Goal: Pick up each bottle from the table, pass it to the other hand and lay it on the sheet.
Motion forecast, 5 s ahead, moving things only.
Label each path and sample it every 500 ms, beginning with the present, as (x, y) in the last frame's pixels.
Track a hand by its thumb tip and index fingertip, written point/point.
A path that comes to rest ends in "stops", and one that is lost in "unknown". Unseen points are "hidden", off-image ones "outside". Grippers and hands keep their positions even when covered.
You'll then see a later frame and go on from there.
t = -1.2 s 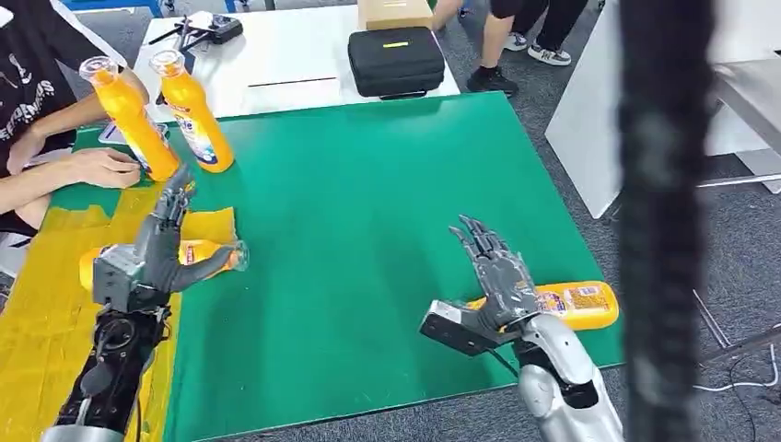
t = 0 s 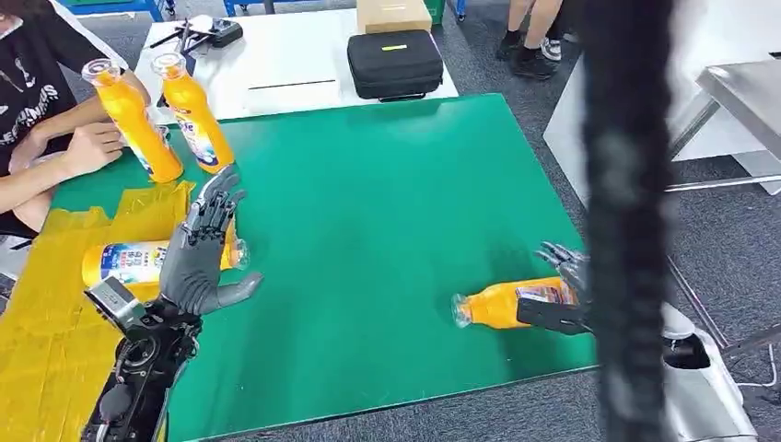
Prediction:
orange juice bottle: (541, 305) (536, 296) (532, 287) (527, 278) (480, 258) (472, 204) (419, 207) (365, 211) (325, 222) (314, 228) (309, 236)
left robot hand: (261, 277)/(236, 167) (264, 275)/(238, 166) (268, 273)/(241, 166) (271, 271)/(244, 165) (276, 286)/(249, 177) (317, 297)/(304, 195) (328, 285)/(309, 190) (339, 273)/(315, 185) (339, 265)/(310, 193) (330, 265)/(323, 183) (328, 266)/(320, 187)
right robot hand: (527, 313)/(537, 252) (529, 309)/(543, 256) (530, 306)/(549, 260) (532, 303)/(555, 265) (491, 286)/(510, 249) (455, 256)/(492, 212) (407, 269)/(441, 219) (360, 282)/(390, 226) (322, 291)/(353, 233) (315, 293)/(343, 237) (315, 299)/(342, 242)
human hand (person's right) on the left: (112, 126)/(122, 133) (110, 127)/(120, 137) (108, 128)/(117, 141) (106, 129)/(115, 145) (107, 128)/(117, 140) (110, 129)/(121, 140) (110, 129)/(121, 139) (111, 128)/(122, 138) (100, 122)/(112, 136) (104, 125)/(115, 138) (92, 151)/(106, 162)

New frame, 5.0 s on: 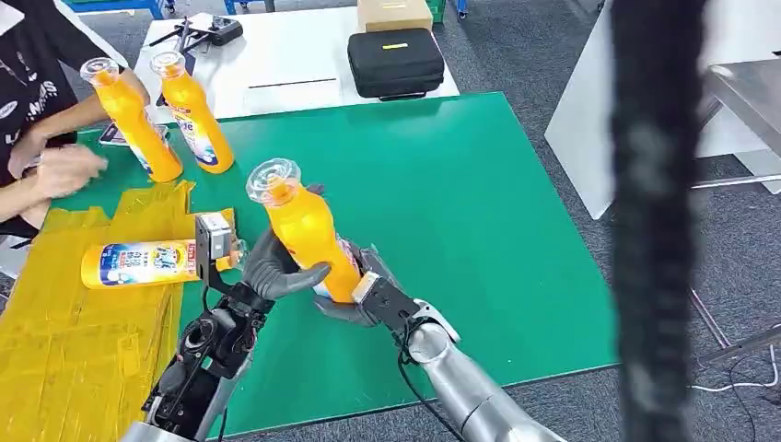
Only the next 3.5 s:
orange juice bottle: (309, 236) (303, 237) (300, 236) (268, 213) (192, 219) (141, 258) stops
orange juice bottle: (161, 263) (84, 187) (62, 148) (71, 144) stops
left robot hand: (328, 266)/(320, 187) (326, 264)/(303, 196) (325, 261)/(293, 198) (282, 239)/(255, 181) (235, 235)/(204, 185) (217, 257)/(168, 222) (217, 251)/(166, 208) (211, 233)/(159, 171)
right robot hand: (315, 299)/(342, 242) (311, 303)/(339, 245) (309, 303)/(337, 244) (325, 293)/(350, 216) (377, 266)/(418, 181) (391, 265)/(434, 182) (386, 267)/(428, 182) (390, 262)/(436, 180)
human hand (person's right) on the left: (92, 151)/(106, 162) (77, 165)/(107, 183) (74, 171)/(108, 189) (59, 157)/(76, 171) (78, 143)/(92, 151) (109, 128)/(126, 140) (105, 122)/(121, 132) (99, 121)/(112, 130)

